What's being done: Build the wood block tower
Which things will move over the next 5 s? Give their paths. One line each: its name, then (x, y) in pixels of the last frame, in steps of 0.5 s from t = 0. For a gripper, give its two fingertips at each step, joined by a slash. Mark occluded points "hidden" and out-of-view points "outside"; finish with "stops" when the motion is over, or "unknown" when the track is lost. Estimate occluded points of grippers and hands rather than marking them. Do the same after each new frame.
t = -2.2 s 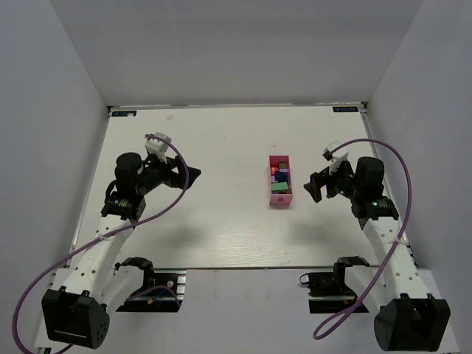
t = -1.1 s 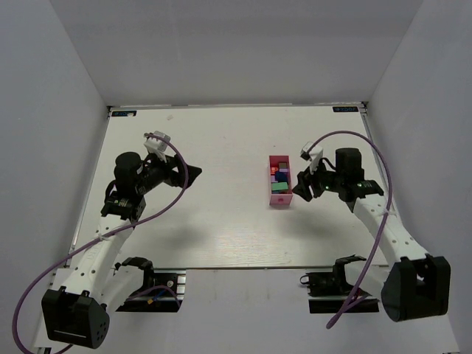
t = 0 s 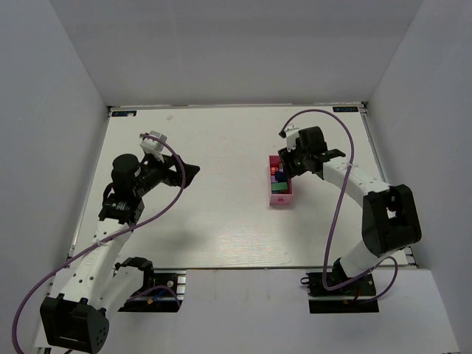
pink box: (280, 180) (280, 180) (282, 181) (290, 179) (298, 173) (303, 171) (305, 171) (304, 175) (302, 175) stops
blue rectangular block: (281, 177) (281, 177) (281, 178) (288, 175) (294, 170) hidden hidden hidden hidden hidden hidden
green notched block: (280, 187) (280, 187) (284, 188) (293, 185) (301, 181) (305, 181) (308, 181) (307, 183) hidden hidden hidden
red cube: (274, 171) (274, 171) (273, 174) (279, 172) (285, 167) hidden hidden hidden hidden hidden hidden
purple square block: (274, 179) (274, 179) hidden hidden (291, 176) hidden hidden hidden hidden hidden hidden
robot's right gripper: (285, 171)/(294, 166) (286, 175)/(292, 171) (288, 173)/(290, 172) (294, 169)/(294, 169) (305, 163)/(305, 163) (307, 163)/(307, 163) (303, 163)/(304, 162) (301, 167)/(301, 167) (298, 172)/(298, 172) (295, 175)/(293, 171) (294, 179)/(293, 168)

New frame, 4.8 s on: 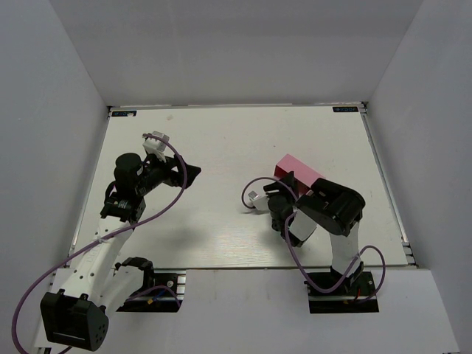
robot's right gripper: (295, 180)/(292, 171) (285, 180)/(291, 166) (277, 182)/(291, 164) (287, 176)/(304, 161) (294, 181)/(311, 168) (296, 183)/(313, 169) (298, 184)/(312, 172) (298, 184)/(312, 172) (298, 182)/(312, 170) (295, 182)/(308, 170) (291, 178)/(305, 165)

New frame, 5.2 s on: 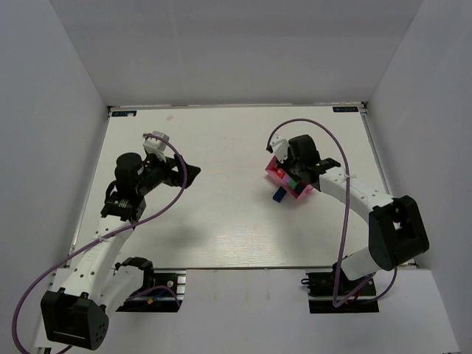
pink box: (290, 177) (286, 179) (285, 181) (285, 184) (285, 185) (289, 179) (298, 174) (305, 173) (304, 174) (300, 175) (296, 176)
robot's right gripper: (292, 171)/(295, 167) (292, 169)/(292, 169) (292, 170)/(292, 170) (292, 175)/(294, 172) (292, 179)/(298, 172) (292, 170)/(292, 170) (304, 164)/(304, 164) (306, 168)/(306, 168) (307, 177)/(306, 170) (296, 173)/(304, 161) (296, 190)/(303, 174)

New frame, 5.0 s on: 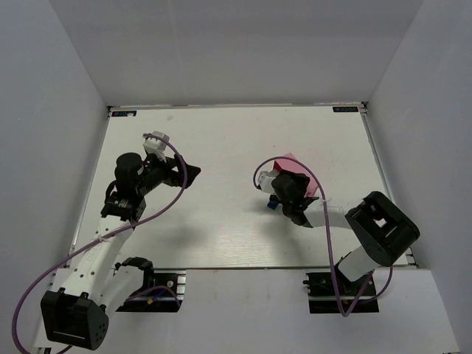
pink box: (296, 176) (296, 176) (296, 177) (295, 179) (295, 178) (295, 177) (296, 174) (296, 170) (292, 167) (286, 168) (284, 173)
olive-gray cube: hidden hidden hidden (270, 178) (270, 178) (270, 178) (270, 178) (267, 180) (258, 186) stops
robot's right gripper: (296, 190)/(303, 174) (286, 189)/(297, 170) (285, 184)/(300, 167) (290, 183)/(307, 167) (293, 186)/(309, 173) (292, 186)/(306, 175) (297, 182)/(311, 170) (299, 180)/(309, 165) (295, 175)/(304, 161) (286, 176)/(298, 161) (288, 183)/(299, 168)

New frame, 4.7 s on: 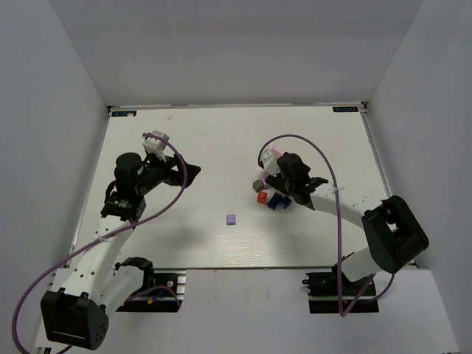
pink box: (285, 171) (284, 174) (283, 178) (282, 180) (283, 180) (284, 180) (284, 179) (287, 175) (292, 168) (296, 159) (313, 147)
green notched block: hidden hidden hidden (290, 190) (290, 190) (290, 190) (290, 191) (294, 187) (299, 184) (297, 196) (296, 198)
robot's right gripper: (286, 181)/(298, 166) (290, 183)/(301, 168) (286, 184)/(297, 169) (284, 187)/(297, 169) (279, 182)/(292, 165) (280, 183)/(292, 168) (280, 184)/(291, 170) (280, 183)/(291, 170) (289, 172)/(302, 157) (291, 169)/(303, 154) (308, 147)/(326, 138)

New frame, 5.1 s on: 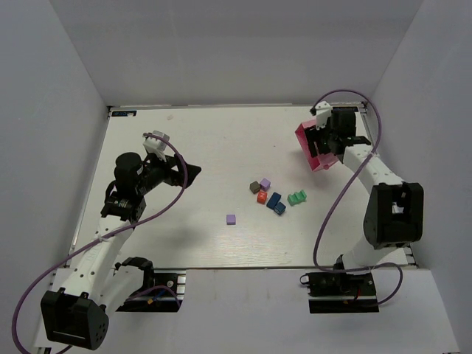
pink box: (317, 145) (310, 152) (316, 151) stops
robot's left gripper: (181, 160)/(200, 167) (186, 160)/(204, 169) (189, 163)/(206, 170) (191, 165)/(208, 171) (221, 171)/(223, 172) (241, 174)/(252, 184) (246, 176)/(255, 185) (251, 182)/(259, 191) (250, 186)/(256, 193) (250, 187)/(255, 193) (239, 183)/(242, 190)
robot's right gripper: (310, 149)/(327, 141) (307, 151)/(318, 152) (309, 147)/(321, 150) (322, 141)/(338, 142) (325, 150)/(326, 149) (300, 179)/(305, 172) (297, 179)/(302, 171) (296, 180)/(301, 172) stops

